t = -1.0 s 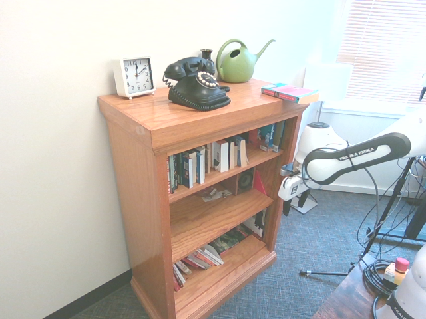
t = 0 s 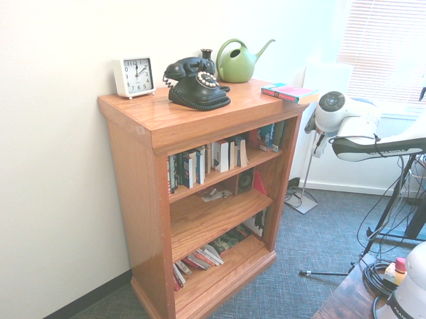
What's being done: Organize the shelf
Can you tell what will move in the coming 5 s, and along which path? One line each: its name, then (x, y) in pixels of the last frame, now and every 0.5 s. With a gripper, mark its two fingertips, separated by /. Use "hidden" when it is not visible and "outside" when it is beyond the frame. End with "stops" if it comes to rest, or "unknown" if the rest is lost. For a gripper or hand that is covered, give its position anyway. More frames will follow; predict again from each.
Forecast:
teal and pink book: (290, 93) (290, 93) (290, 93) (290, 93) (289, 93) (289, 92) (288, 91) (300, 94) (322, 100) (328, 120) (302, 154)
robot gripper: (318, 142)/(327, 126) (312, 124)/(315, 105) (306, 112)/(308, 92) (301, 106)/(303, 87) (297, 102)/(299, 86) (295, 97)/(297, 90) (294, 96)/(295, 89) (307, 100)/(309, 93) (328, 106)/(332, 101) (334, 125)/(338, 121) (308, 158)/(313, 154)

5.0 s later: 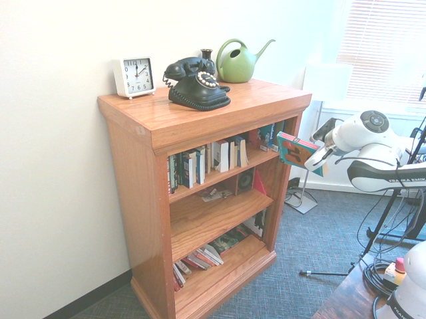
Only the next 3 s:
teal and pink book: (302, 154) (285, 158) (268, 154) (261, 153) (251, 150) stops
robot gripper: (308, 158)/(313, 154) (290, 162)/(295, 159) (272, 158)/(277, 154) (264, 157)/(269, 153) (253, 153)/(258, 149) (250, 151)/(258, 146) (248, 154)/(262, 146)

